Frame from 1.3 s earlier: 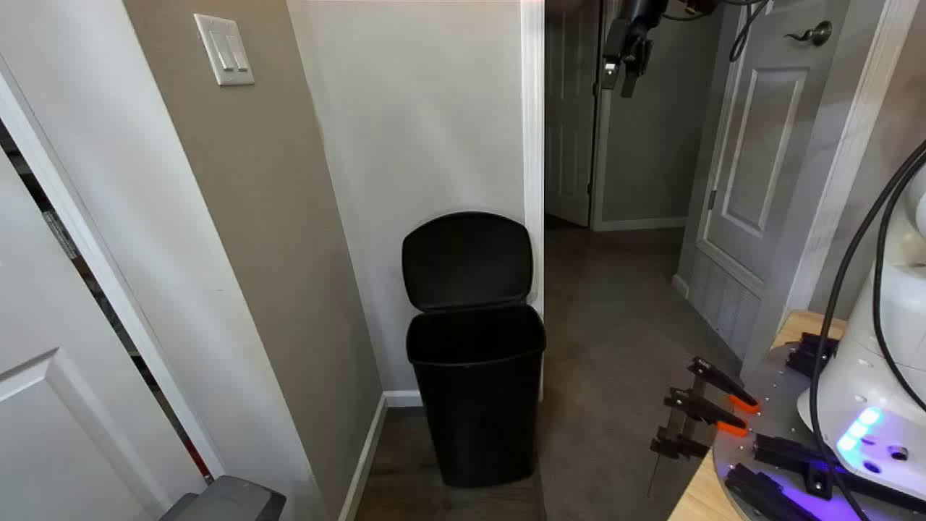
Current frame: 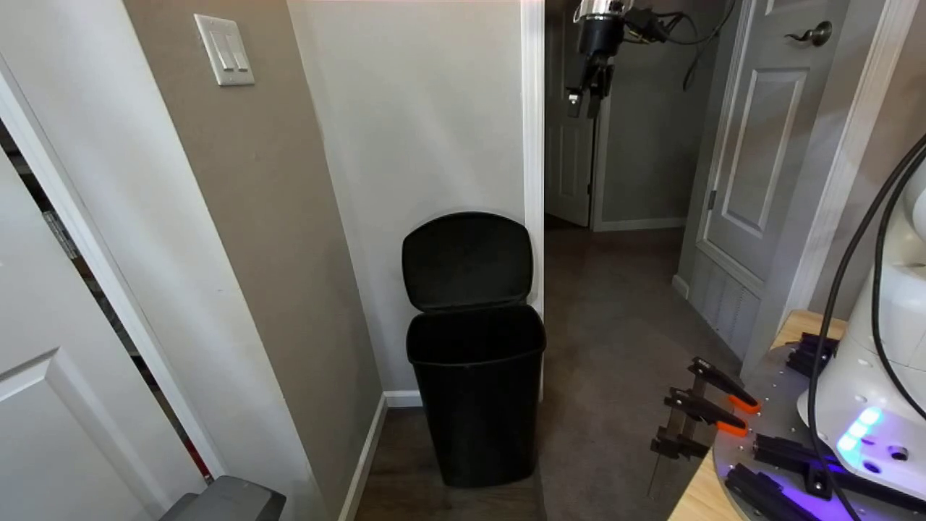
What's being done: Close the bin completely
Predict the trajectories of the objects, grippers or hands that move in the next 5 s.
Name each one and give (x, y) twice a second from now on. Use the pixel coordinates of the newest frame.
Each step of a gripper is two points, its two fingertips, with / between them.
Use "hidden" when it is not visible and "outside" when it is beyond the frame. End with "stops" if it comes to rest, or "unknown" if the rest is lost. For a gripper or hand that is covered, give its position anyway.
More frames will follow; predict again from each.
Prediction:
gripper: (592, 119)/(574, 118) (561, 134)/(544, 137) (540, 138)/(524, 144) (534, 138)/(518, 145) (531, 140)/(515, 147) (505, 163)/(490, 172) (491, 170)/(480, 184) (474, 179)/(468, 195) (468, 187)/(465, 204) (464, 196)/(464, 213) (467, 210)/(469, 226)

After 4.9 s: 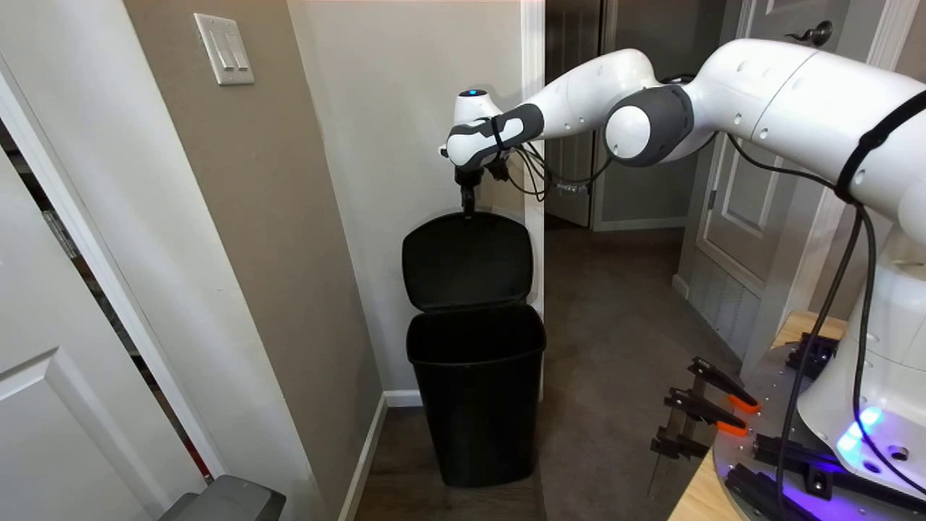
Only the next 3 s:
black bin lid: (467, 262) (467, 262) (467, 262) (467, 262) (468, 265) (470, 282) (475, 323)
gripper: (466, 207)/(467, 224) (470, 210)/(473, 227) (470, 212)/(472, 227) (467, 219)/(470, 232) (471, 220)/(474, 231) (474, 237)/(478, 239) (486, 246)/(490, 241)

